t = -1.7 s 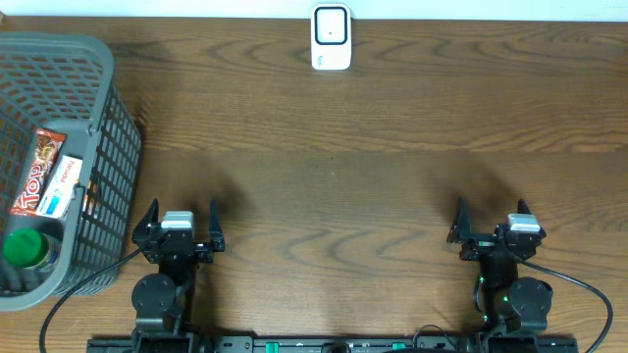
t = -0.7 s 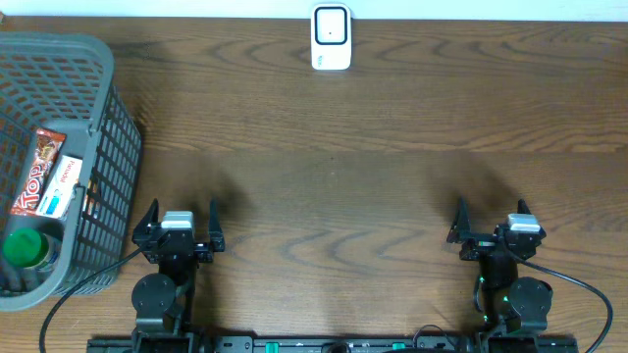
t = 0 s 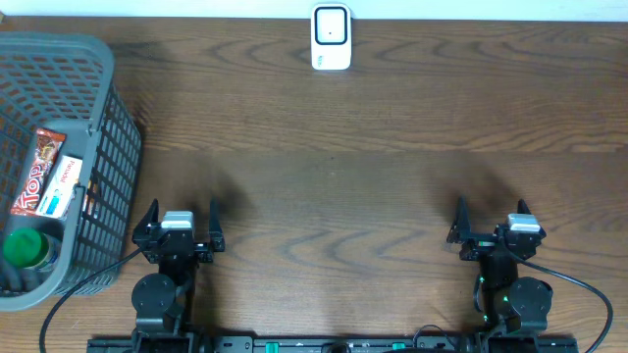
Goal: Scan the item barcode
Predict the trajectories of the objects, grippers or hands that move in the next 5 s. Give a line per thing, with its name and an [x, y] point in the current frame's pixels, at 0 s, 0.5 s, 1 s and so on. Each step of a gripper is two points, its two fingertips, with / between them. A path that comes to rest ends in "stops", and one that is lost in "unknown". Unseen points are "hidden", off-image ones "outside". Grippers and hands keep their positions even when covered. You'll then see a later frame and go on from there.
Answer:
robot's left gripper: [159, 201]/[212, 203] [159, 201]/[212, 203] [159, 201]/[212, 203] [159, 201]/[212, 203] [159, 201]/[212, 203] [159, 201]/[212, 203] [160, 200]/[212, 202] [160, 199]/[213, 202] [163, 194]/[215, 198] [164, 193]/[216, 197] [173, 191]/[224, 199]

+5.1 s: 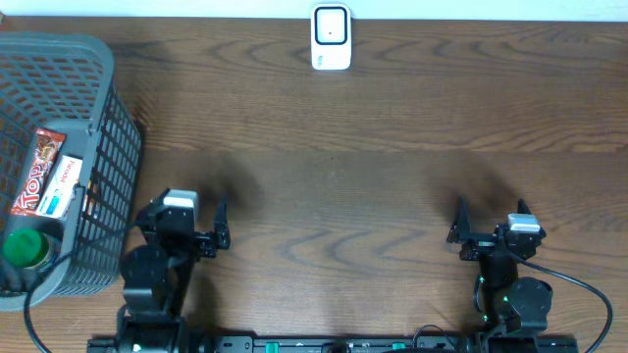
robot's left gripper: [171, 187]/[223, 195] [175, 181]/[225, 189] [176, 183]/[227, 191] [172, 174]/[228, 185] [152, 153]/[214, 161] [62, 140]/[142, 127] outside/[11, 141] outside outside outside outside/[4, 178]

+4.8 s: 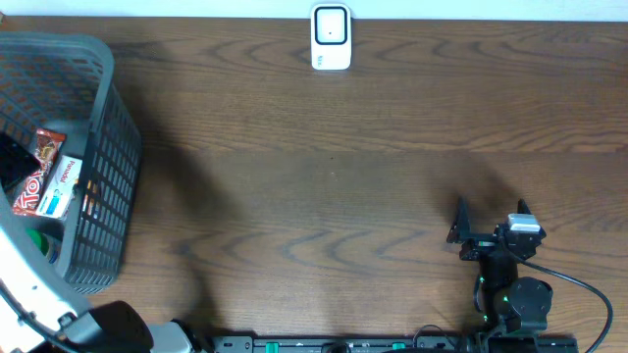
jar with green lid: [32, 250] [32, 250] [32, 250] [32, 250] [32, 250] [32, 250] hidden hidden hidden [14, 150] [172, 121]
robot's left gripper: outside/[4, 170] outside/[3, 204] outside/[39, 215] outside/[20, 226] [4, 272]/[38, 228] [12, 268]/[44, 226] [28, 266]/[50, 234] [13, 260]/[33, 229] outside [21, 159]/[43, 138] [176, 124]/[202, 119]

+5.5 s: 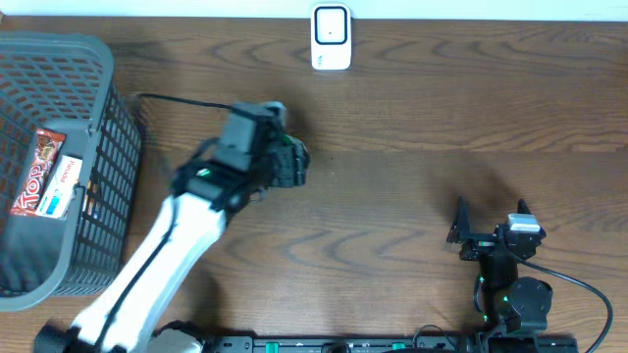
jar with green lid: [284, 145] hidden hidden hidden hidden [272, 197] stops
robot's left gripper: [279, 150]/[311, 153] [266, 166]/[296, 167] [269, 177]/[300, 172] [270, 207]/[295, 183] [259, 194]/[301, 174] [169, 124]/[233, 119] outside/[19, 109] outside/[19, 133] [40, 187]/[83, 161] [63, 198]/[105, 176] [87, 207]/[110, 194]

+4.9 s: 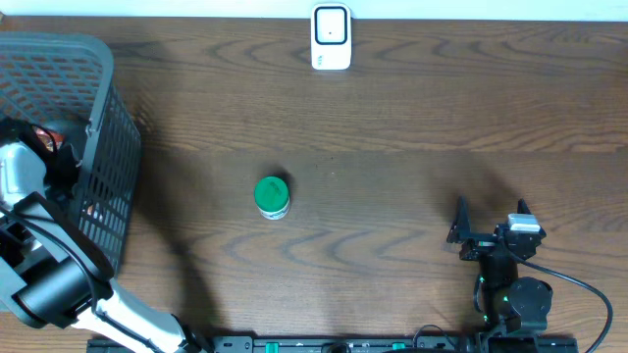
small orange packet: [89, 199] [91, 201] hidden [115, 128] [287, 137] [360, 160] hidden [334, 178] stops
robot's left gripper: [84, 206]/[110, 192] [91, 202]/[102, 196] [37, 167]/[49, 160] [120, 140]/[136, 140] [296, 142]/[307, 148] [361, 178]/[370, 183] [318, 171]/[346, 186] [258, 93]/[320, 117] outside outside/[4, 133] outside/[43, 138]

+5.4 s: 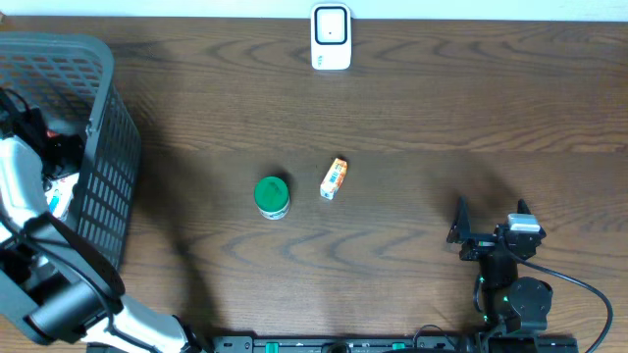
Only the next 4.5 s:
white and blue Panadol box: [60, 186] [64, 185] [68, 184] [72, 183] [71, 181] [28, 140] [96, 149] [163, 158] [215, 167] [214, 170]
robot's left gripper: [25, 173]/[77, 158] [49, 183]/[97, 176] [58, 177]/[94, 173] [68, 176]/[92, 173] [67, 174]/[88, 171] [1, 131]/[29, 125] [140, 106]/[167, 114] [206, 126]/[226, 132] [214, 155]/[232, 159] [211, 155]/[229, 148]

